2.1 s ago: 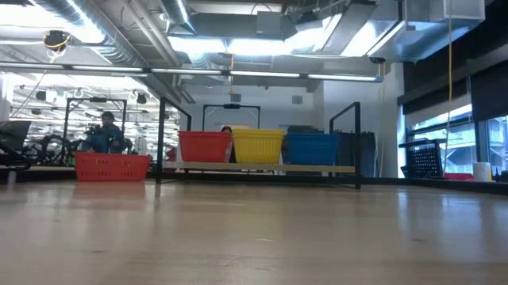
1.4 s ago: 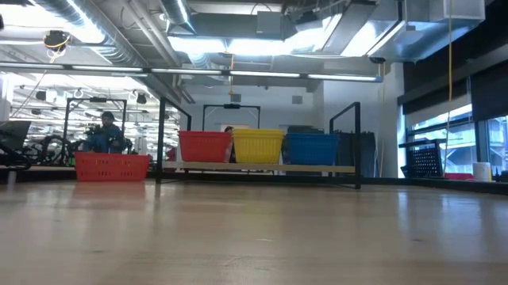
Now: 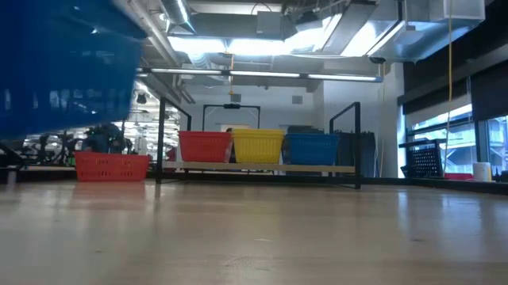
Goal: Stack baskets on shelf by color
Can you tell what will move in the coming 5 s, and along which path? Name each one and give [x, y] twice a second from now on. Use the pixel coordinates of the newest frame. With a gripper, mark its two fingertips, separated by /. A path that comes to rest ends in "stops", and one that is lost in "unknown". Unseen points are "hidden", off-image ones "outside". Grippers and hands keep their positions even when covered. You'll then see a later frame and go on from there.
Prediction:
blue plastic basket: [52, 63] [250, 2] [289, 22] [307, 68] [312, 98] [311, 107] [310, 117] [308, 126] [310, 144] stops
robot's left gripper: [22, 74]/[22, 74] [224, 1]/[224, 1] [273, 27]/[273, 27] [289, 68]/[289, 68] [292, 94]/[292, 94] [289, 103]/[289, 103] [289, 107]/[289, 107] [286, 113]/[290, 111] [294, 105]/[299, 103] [303, 40]/[307, 37] [226, 17]/[229, 15]

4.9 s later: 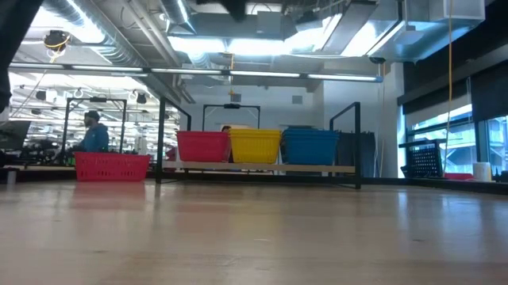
red plastic basket: [112, 166] [112, 166] [112, 166] [112, 166] [112, 166] [112, 166] [112, 166] [112, 166] [111, 166] [109, 157] [100, 117]
robot's left gripper: [244, 19]/[248, 16] [193, 14]/[198, 12] [140, 48]/[146, 48] [86, 92]/[90, 92] [101, 132]/[104, 133] [95, 149]/[98, 151] [98, 149]/[100, 150] [95, 155]/[97, 157] [99, 161]/[101, 163] [99, 162]/[99, 162] [92, 119]/[92, 119]

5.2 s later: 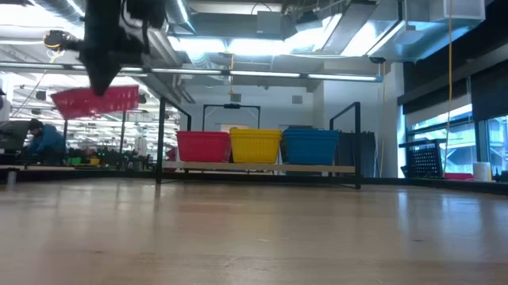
red plastic basket: [96, 101] [161, 49] [206, 45] [215, 68] [209, 88] [202, 108] [201, 119] [200, 127] [200, 127] [199, 130] [193, 142]
red plastic basket: [203, 146] [203, 146] [203, 146] [203, 146] [203, 146] [203, 146] [202, 146] [201, 146] [201, 146] [199, 146] [193, 146]
robot's left gripper: [99, 98]/[99, 98] [149, 41]/[149, 41] [218, 21]/[218, 21] [232, 76]/[232, 76] [217, 97]/[217, 97] [214, 100]/[214, 100] [211, 100]/[216, 100] [221, 97]/[226, 97] [222, 100]/[222, 100] [228, 110]/[228, 110] [239, 103]/[239, 103]

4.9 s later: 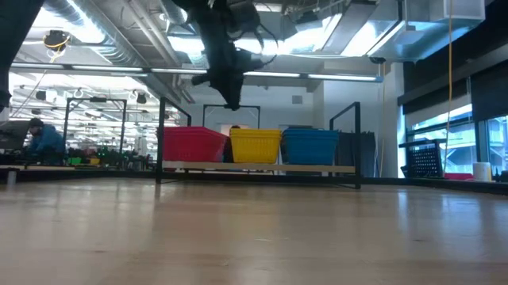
robot's left gripper: [236, 109]/[236, 109] [259, 60]/[259, 60] [245, 12]/[245, 12] outside outside outside outside outside [127, 24]/[127, 24] [135, 51]/[135, 51] [132, 64]/[132, 64]
robot's right gripper: outside outside outside outside outside outside outside outside [422, 19]/[422, 19] [413, 30]/[413, 30] [410, 54]/[410, 54]

